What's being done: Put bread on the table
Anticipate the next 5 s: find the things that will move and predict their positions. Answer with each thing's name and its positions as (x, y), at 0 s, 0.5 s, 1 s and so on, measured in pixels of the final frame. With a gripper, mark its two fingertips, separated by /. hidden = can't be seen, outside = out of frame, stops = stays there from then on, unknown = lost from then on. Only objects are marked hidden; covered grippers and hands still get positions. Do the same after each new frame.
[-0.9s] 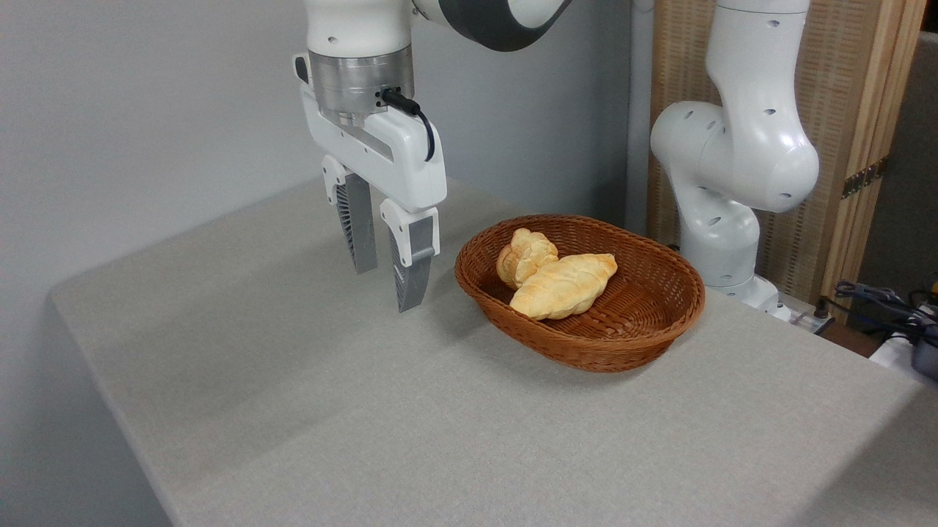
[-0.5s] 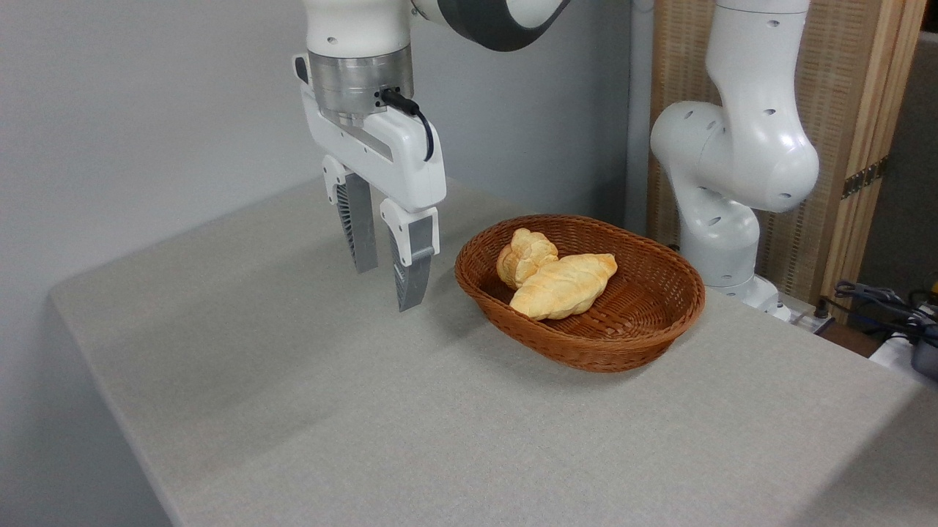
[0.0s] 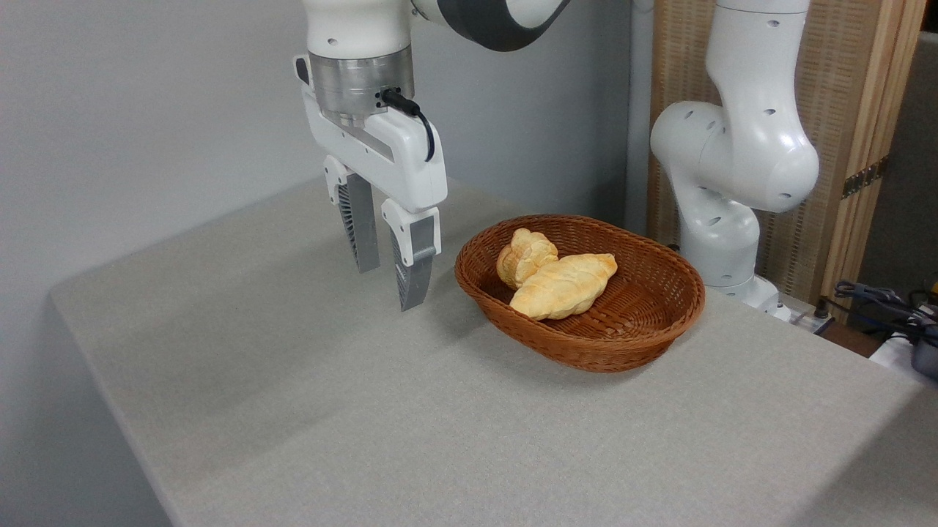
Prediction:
robot gripper: (410, 307)/(368, 269) (410, 307)/(369, 269) (410, 307)/(369, 269) (410, 307)/(369, 269) (410, 307)/(369, 269) (450, 289)/(420, 256) (489, 271)/(471, 242) (524, 258)/(514, 233) (535, 265)/(526, 241) (530, 264)/(522, 244) (528, 262)/(521, 244)

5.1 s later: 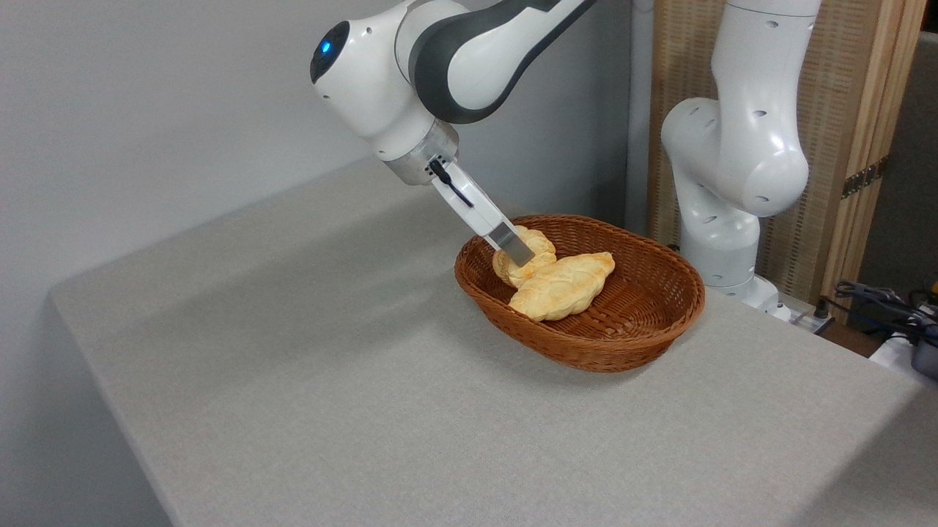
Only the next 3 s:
round knotted bread roll: (523, 256) (522, 249) (483, 236) (406, 261) (366, 311) (370, 333) (360, 345)
robot gripper: (528, 262)/(520, 244) (523, 252)/(516, 236) (485, 236)/(476, 221) (410, 260)/(398, 242) (373, 308)/(356, 290) (378, 326)/(357, 305) (367, 323)/(334, 291)

